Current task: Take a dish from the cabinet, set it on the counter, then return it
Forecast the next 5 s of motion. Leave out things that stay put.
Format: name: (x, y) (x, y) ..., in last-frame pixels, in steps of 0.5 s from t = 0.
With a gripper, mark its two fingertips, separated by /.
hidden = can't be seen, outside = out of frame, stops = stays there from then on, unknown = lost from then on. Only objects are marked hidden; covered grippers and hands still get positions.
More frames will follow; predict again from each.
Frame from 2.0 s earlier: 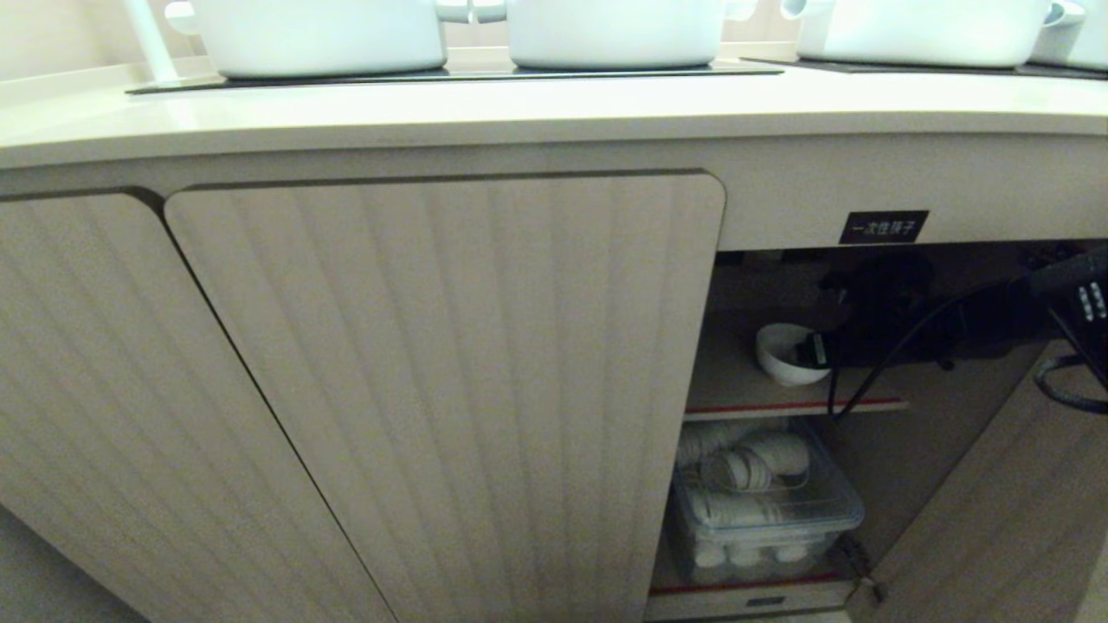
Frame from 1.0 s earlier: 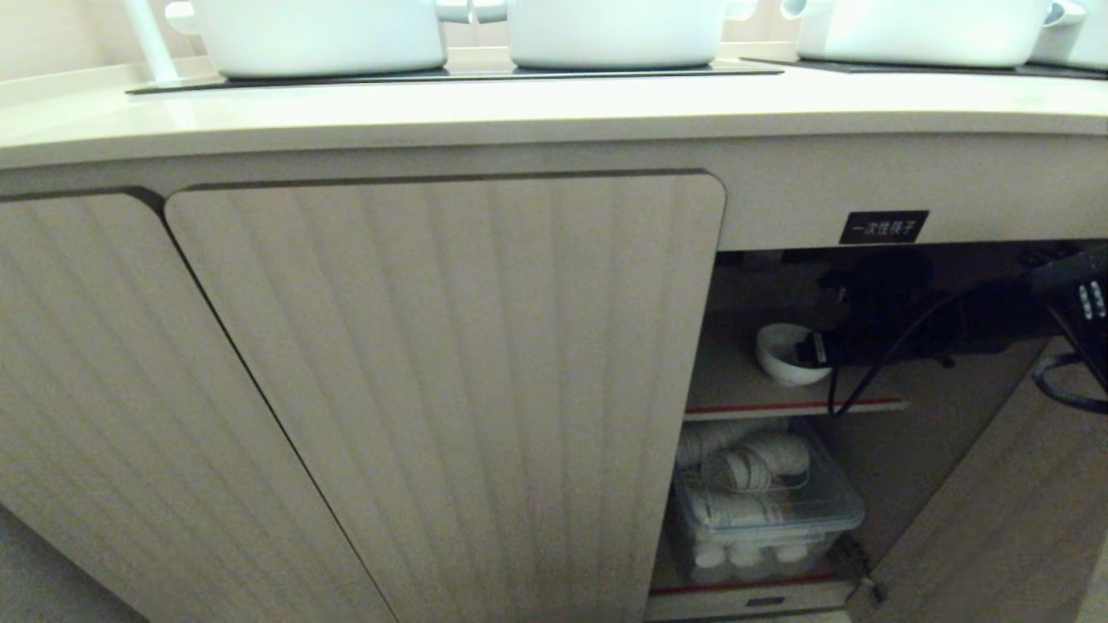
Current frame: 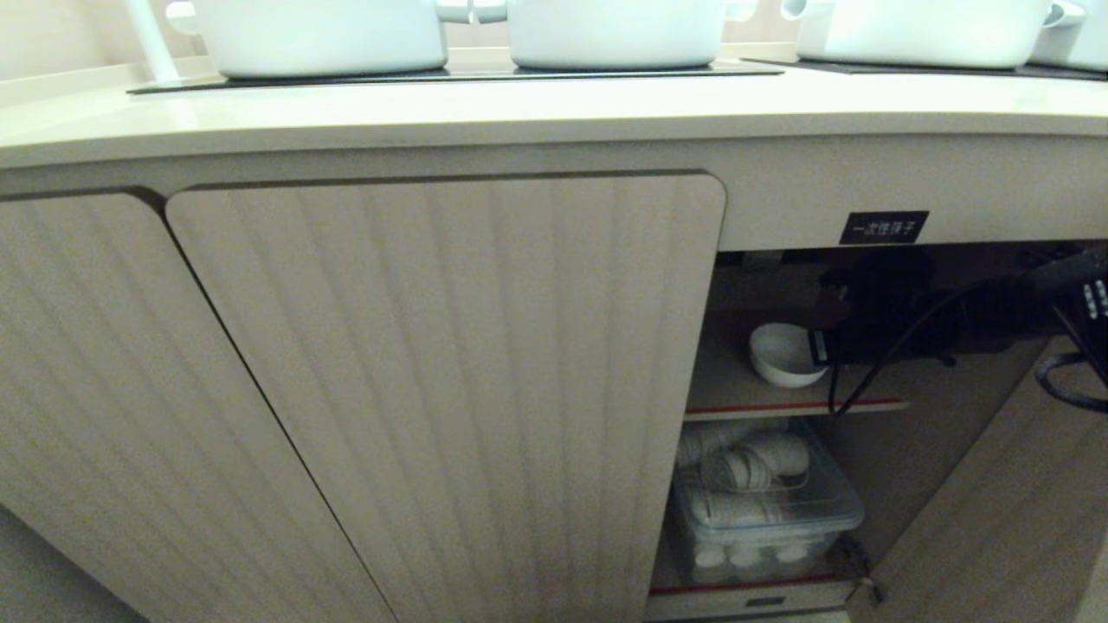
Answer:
small white bowl: (788, 355) (789, 356) (789, 358) (791, 363) (793, 367) (797, 371) (801, 377) (805, 384) (810, 393) (816, 413) (827, 449)
robot's right gripper: (819, 355)/(823, 354) (820, 360)/(824, 359) (821, 361)/(825, 360) (824, 369)/(828, 369) (827, 365)/(831, 364) (830, 371)/(835, 371) (834, 378)/(839, 377) (840, 383)/(844, 383) (846, 390)/(851, 389) (851, 403)/(856, 403) (862, 444)/(866, 443)

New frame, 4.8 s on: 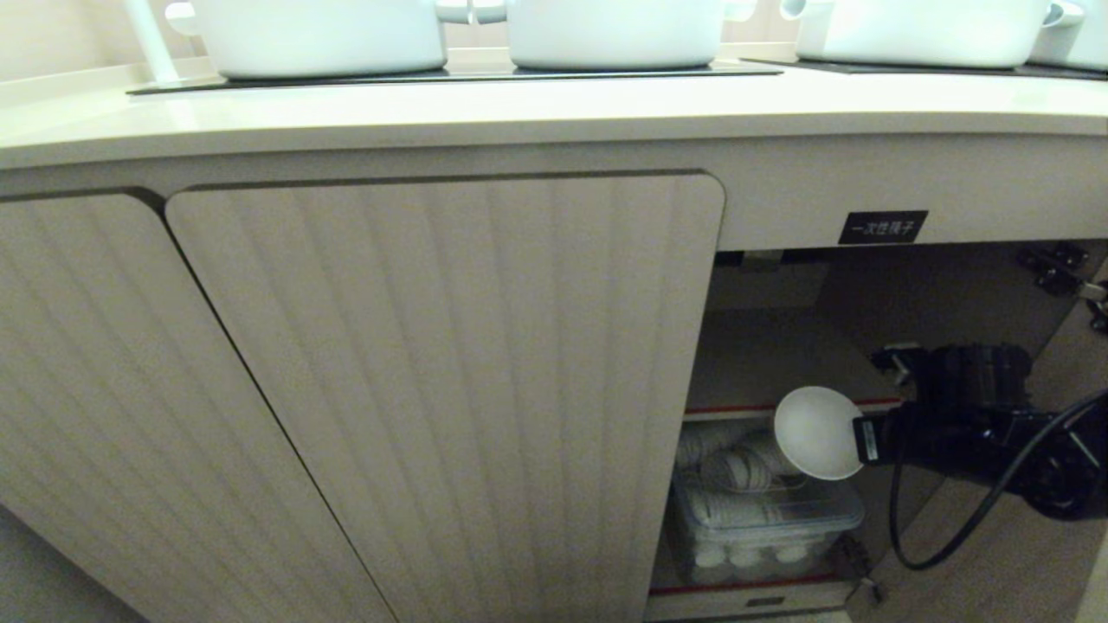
small white bowl: (821, 433) (837, 473) (851, 509) (866, 545) (871, 575) (875, 600) (887, 620) stops
robot's right gripper: (856, 428)/(861, 428) (872, 468)/(877, 468) (889, 512)/(894, 512) (907, 546)/(912, 546) (905, 566)/(910, 565) (918, 597)/(923, 596) outside outside stops

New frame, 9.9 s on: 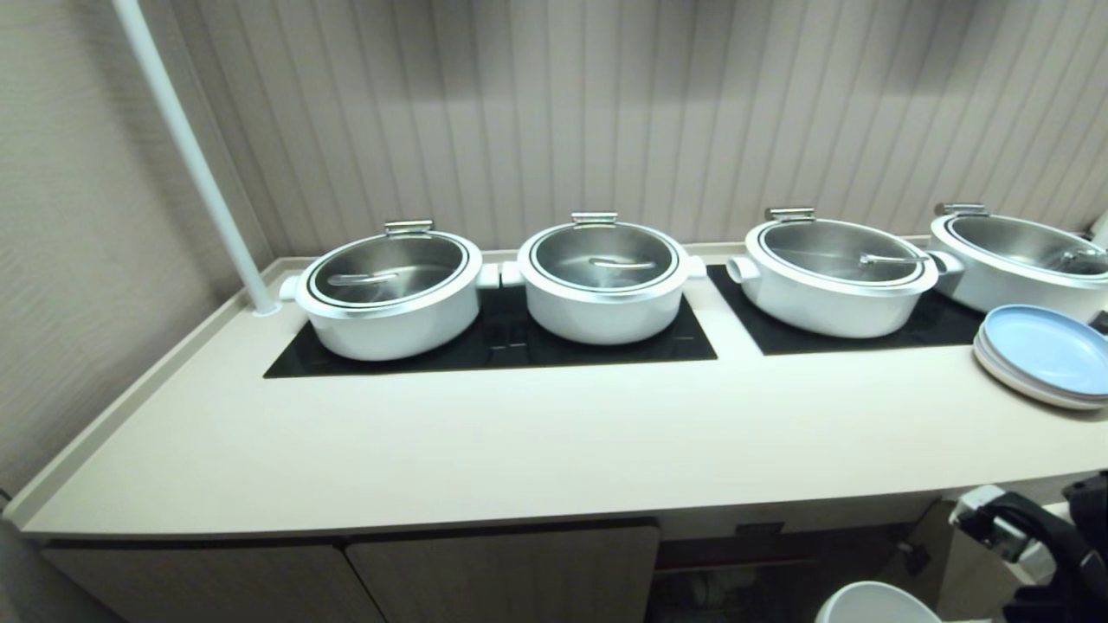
small white bowl: (883, 621) (879, 620) (876, 618) (872, 615) (868, 607) (855, 584) (822, 530) (783, 473) (764, 445) (755, 439) (755, 444)
robot's right gripper: outside outside outside/(930, 621) (920, 617)/(925, 614) (915, 607)/(920, 604) (900, 574)/(904, 571) (854, 509)/(859, 507) (816, 466)/(820, 465) (794, 431)/(798, 431) (788, 439)/(791, 438) (787, 443)/(791, 442)

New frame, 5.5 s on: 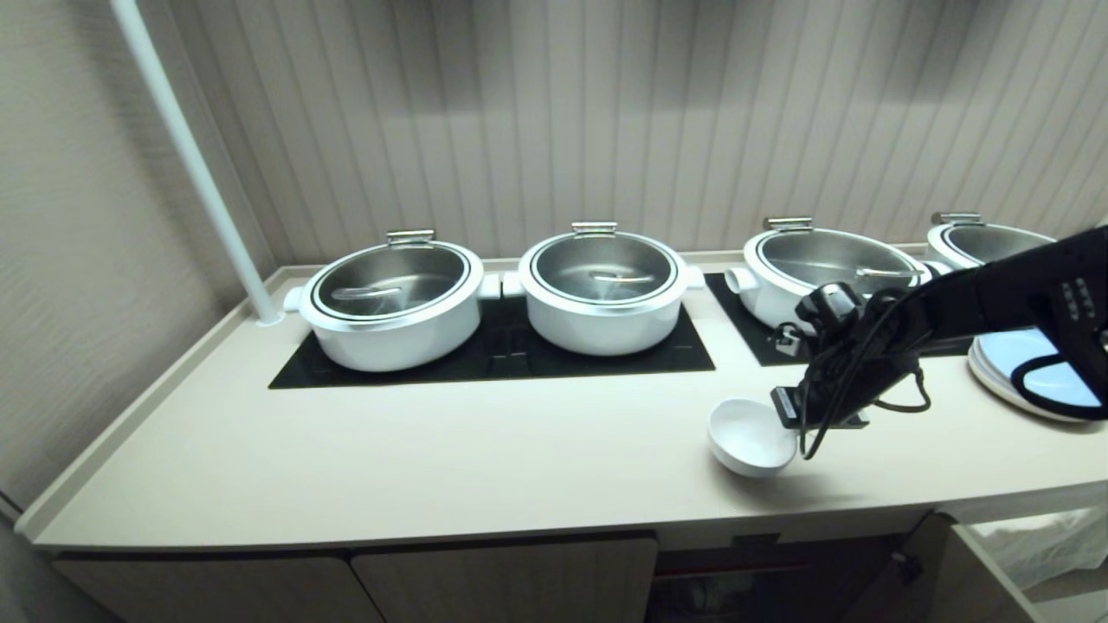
robot's right gripper: (785, 436)/(789, 436) (783, 436)/(787, 436) (765, 437)/(805, 435) (757, 431)/(811, 429) (760, 411)/(821, 408) (771, 394)/(836, 384) (828, 384)/(843, 381) (890, 388)/(893, 388) (985, 427)/(989, 426) (1101, 490)/(1106, 490) outside

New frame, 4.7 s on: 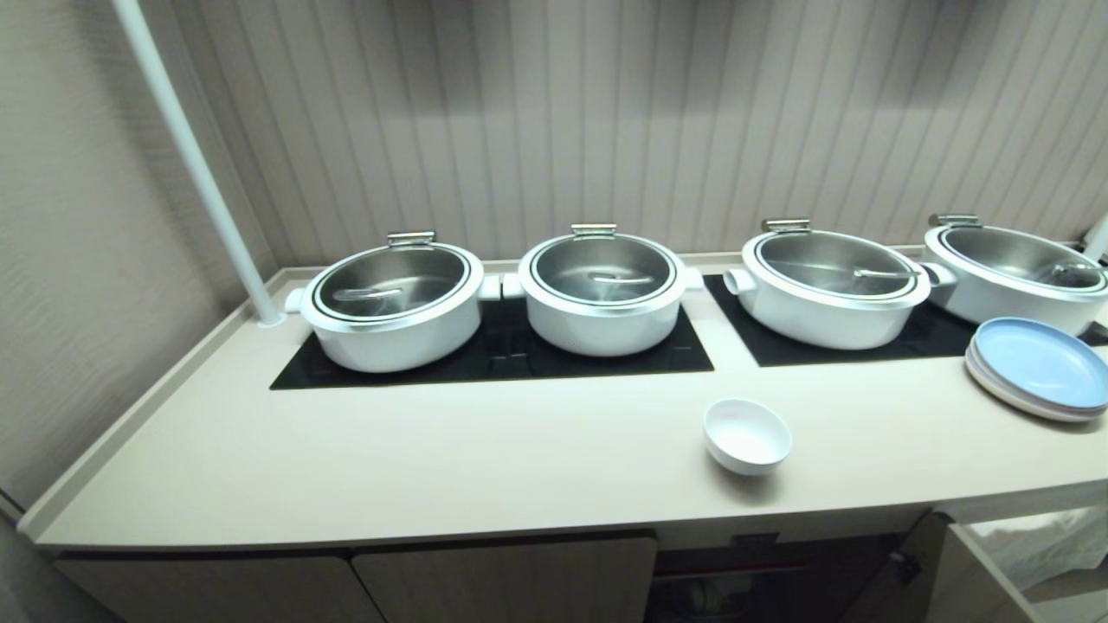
robot's right gripper: outside outside outside outside outside outside outside (1081, 548)/(1086, 547) (972, 425)/(976, 424) (884, 439)/(886, 439) (867, 446)/(869, 445)

